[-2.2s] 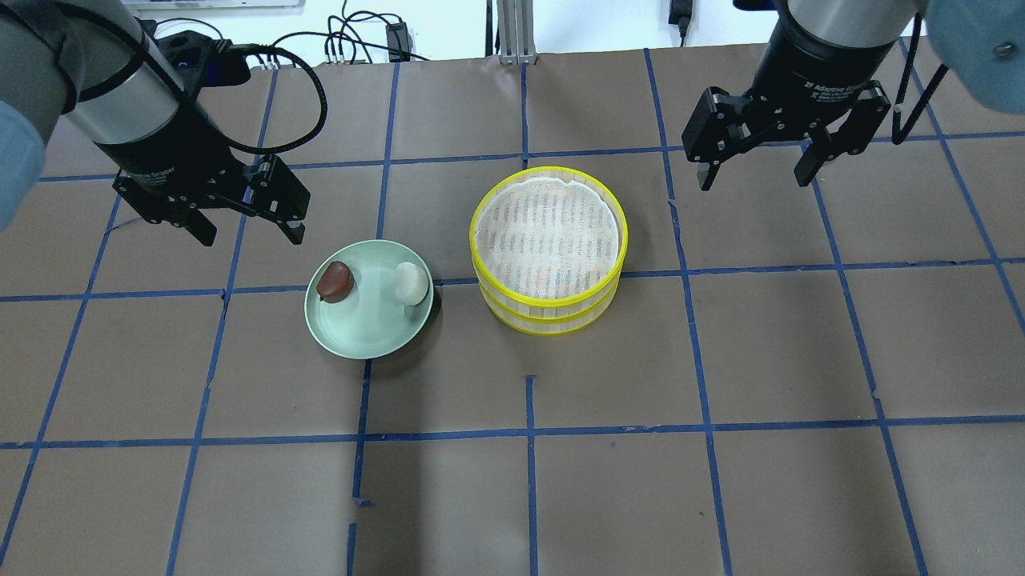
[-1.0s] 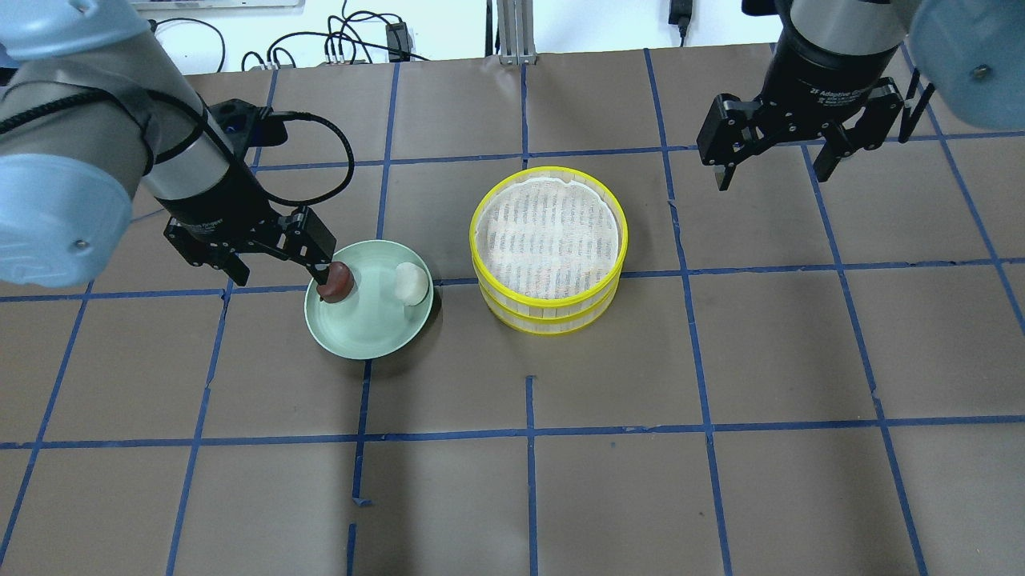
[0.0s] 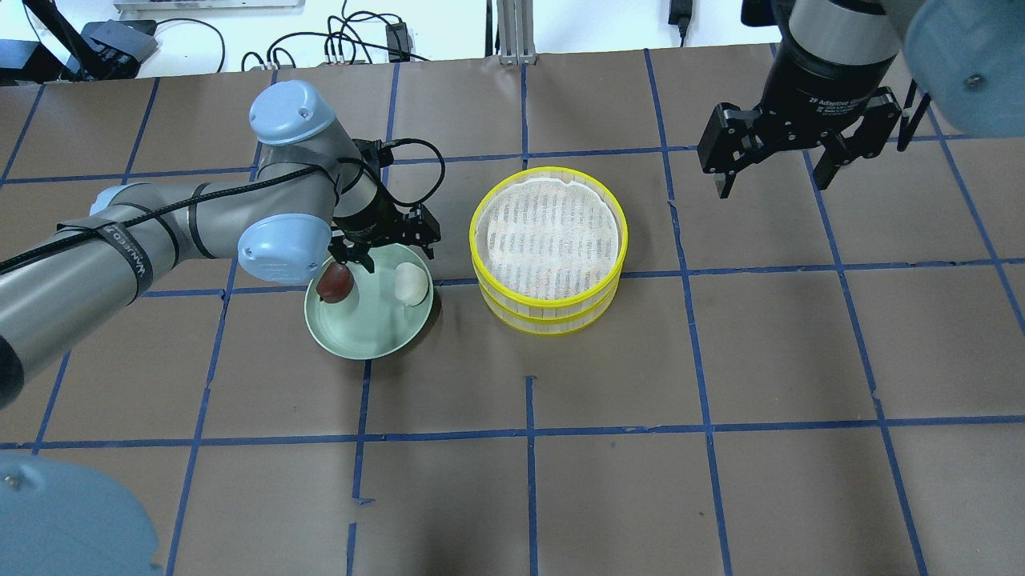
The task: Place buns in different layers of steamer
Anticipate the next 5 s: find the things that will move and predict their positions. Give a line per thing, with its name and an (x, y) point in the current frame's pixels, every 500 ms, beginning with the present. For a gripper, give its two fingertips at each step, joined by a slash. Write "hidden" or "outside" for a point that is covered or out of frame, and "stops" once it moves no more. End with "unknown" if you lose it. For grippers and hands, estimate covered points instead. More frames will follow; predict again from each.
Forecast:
white bun: (410, 283) (412, 267) (413, 250) (415, 234) (394, 220) (375, 219) (327, 229) stops
yellow-rimmed steamer layer: (549, 243) (549, 243) (549, 243) (549, 243) (549, 243) (549, 243) (549, 243) (549, 243) (549, 242) (551, 227) (552, 211)
yellow-rimmed steamer layer: (548, 266) (548, 266) (548, 266) (548, 266) (548, 266) (548, 266) (548, 266) (548, 266) (548, 264) (545, 252) (543, 240)
robot's left gripper: (373, 267)/(428, 255) (389, 277)/(439, 264) (405, 278)/(415, 275) (411, 226)/(415, 224) (394, 210)/(399, 209) (344, 207)/(348, 206) (324, 216)/(329, 216) stops
robot's right gripper: (724, 190)/(813, 183) (723, 191)/(812, 183) (723, 191)/(812, 183) (723, 191)/(811, 184) (722, 192)/(811, 184) (706, 175)/(790, 168) (623, 164)/(691, 162) (589, 196)/(651, 200) (598, 220)/(646, 223) (617, 228)/(630, 229) (624, 220)/(630, 221)

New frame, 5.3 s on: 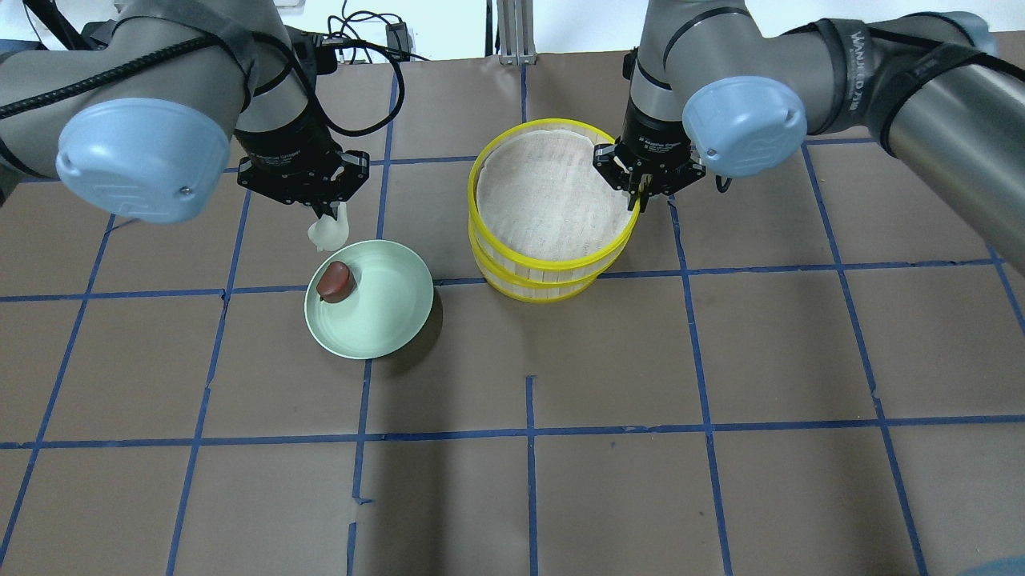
white bun: (328, 229) (375, 217) (444, 219) (514, 223) (542, 207) (538, 207) (526, 213) (514, 219) stops
yellow-rimmed steamer layer: (553, 202) (591, 175) (650, 167) (712, 162) (736, 164) (737, 167) (734, 166) (731, 163) (714, 162) (639, 166) (574, 180)
robot's left gripper: (328, 215)/(332, 215) (371, 206)/(375, 205) (455, 211)/(458, 210) (515, 220)/(522, 216) (497, 224)/(545, 195) (489, 225)/(541, 197) (486, 228)/(538, 200) (464, 219)/(519, 201) (405, 205)/(462, 199) (362, 219)/(417, 218) (328, 230)/(383, 240)
robot's right gripper: (634, 205)/(640, 206) (673, 180)/(680, 181) (737, 164)/(744, 165) (799, 161)/(806, 162) (821, 165)/(828, 165) (819, 169)/(826, 170) (819, 168)/(826, 169) (817, 165)/(824, 166) (801, 164)/(808, 165) (723, 171)/(729, 172) (648, 191)/(655, 192)

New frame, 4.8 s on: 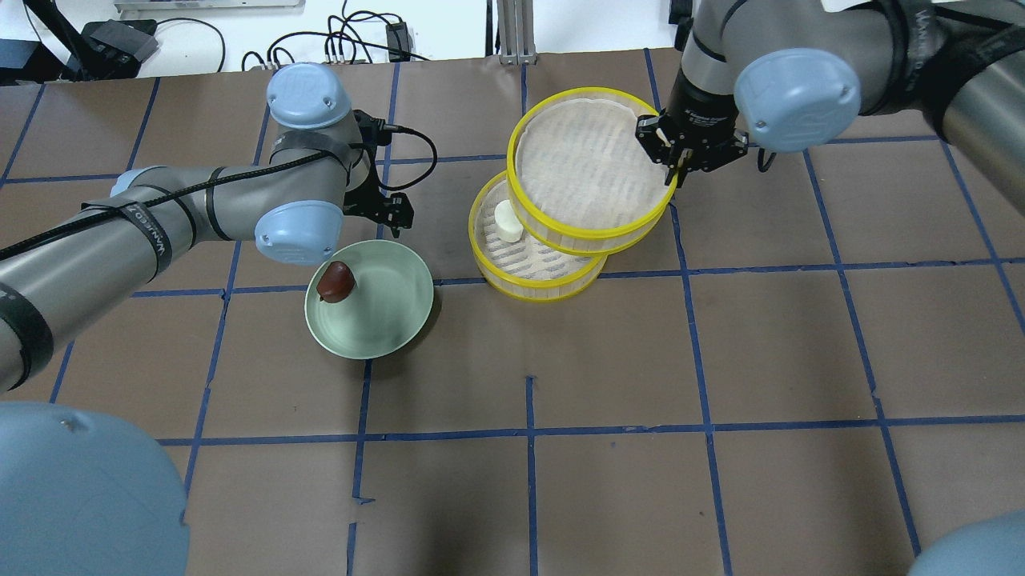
brown bun: (335, 282) (335, 282) (335, 282) (335, 282) (335, 282) (335, 282) (336, 282) (337, 277) (343, 250) (411, 206) (501, 178)
yellow-rimmed steamer layer: (593, 170) (565, 188) (556, 199) (549, 206) (543, 211) stops
robot's left gripper: (342, 226)/(397, 232) (313, 244)/(368, 253) (307, 254)/(362, 262) (314, 266)/(368, 273) (311, 273)/(366, 280) (311, 277)/(366, 283) (311, 282)/(364, 287) (332, 284)/(347, 285) (332, 249)/(338, 249) (401, 205)/(407, 205) (503, 164)/(508, 162)
robot's right gripper: (672, 180)/(679, 181) (641, 200)/(647, 201) (630, 209)/(636, 210) (620, 217)/(626, 219) (615, 222)/(621, 223) (612, 220)/(618, 222) (611, 221)/(617, 222) (606, 217)/(627, 221) (629, 174)/(693, 181) (702, 148)/(782, 155) (718, 153)/(803, 154)

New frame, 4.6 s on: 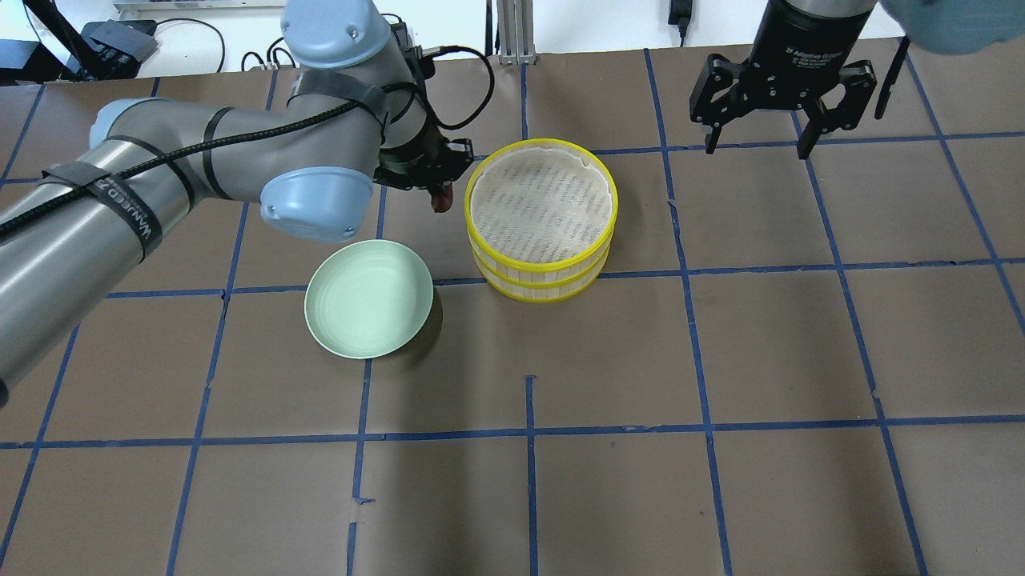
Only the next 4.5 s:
brown bun: (440, 195) (524, 172) (524, 182) (516, 195) (525, 200) stops
robot's left gripper: (435, 192)/(440, 191) (523, 165)/(527, 163) (521, 178)/(565, 156) (512, 182)/(571, 155) (510, 184)/(571, 163) (409, 160)/(474, 166) (261, 202)/(337, 201) (242, 222)/(321, 221) (211, 239)/(293, 242) (203, 241)/(286, 246)

